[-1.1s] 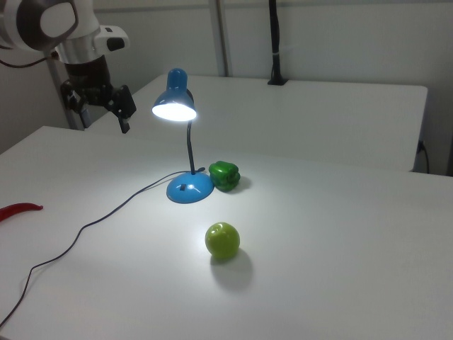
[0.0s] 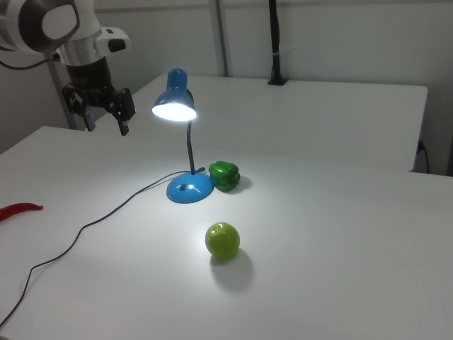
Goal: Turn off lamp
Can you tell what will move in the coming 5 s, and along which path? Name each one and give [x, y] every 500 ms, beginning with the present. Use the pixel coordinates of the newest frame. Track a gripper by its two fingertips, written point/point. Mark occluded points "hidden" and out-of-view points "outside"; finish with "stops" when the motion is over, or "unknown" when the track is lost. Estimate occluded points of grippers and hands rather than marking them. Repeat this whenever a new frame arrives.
gripper: [135, 135]/[105, 131] [126, 136]/[124, 136] [130, 147]/[129, 147] [142, 167]/[141, 167] [156, 177]/[156, 177] [173, 177]/[172, 177] [184, 180]/[184, 180] [191, 185]/[191, 185] [194, 189]/[194, 189] stops

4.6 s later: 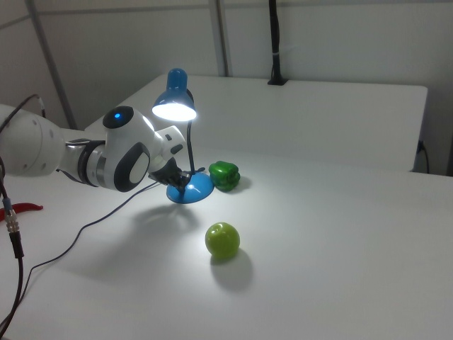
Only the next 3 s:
gripper: [193, 191]/[193, 191] [193, 191]/[193, 191] [193, 192]/[193, 192] [193, 193]/[193, 193] [186, 202]/[186, 202] [173, 194]/[154, 191] [151, 171]/[118, 166]

